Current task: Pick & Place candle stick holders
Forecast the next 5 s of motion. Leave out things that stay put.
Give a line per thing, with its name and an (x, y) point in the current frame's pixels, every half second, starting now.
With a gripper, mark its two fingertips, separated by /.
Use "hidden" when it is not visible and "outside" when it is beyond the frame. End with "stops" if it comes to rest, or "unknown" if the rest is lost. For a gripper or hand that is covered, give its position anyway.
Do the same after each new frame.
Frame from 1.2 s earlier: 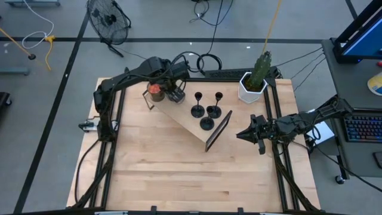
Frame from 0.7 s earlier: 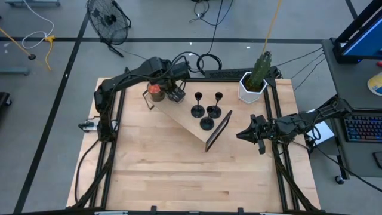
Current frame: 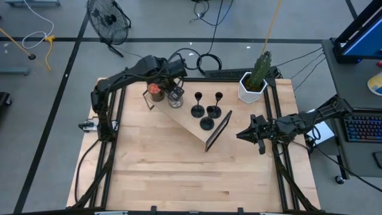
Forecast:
robot's left gripper: (166, 85)/(168, 87) (160, 88)/(161, 90) (156, 118)/(157, 120) (157, 130)/(158, 131) (159, 127)/(159, 129) (146, 120)/(146, 122) (148, 122)/(148, 124) stops
robot's right gripper: (237, 136)/(237, 135) (238, 137)/(238, 136) (246, 134)/(246, 134) (250, 131)/(250, 131) (250, 124)/(250, 124) (250, 124)/(250, 124) (249, 127)/(249, 126) (250, 128)/(250, 128) (247, 145)/(247, 145) stops

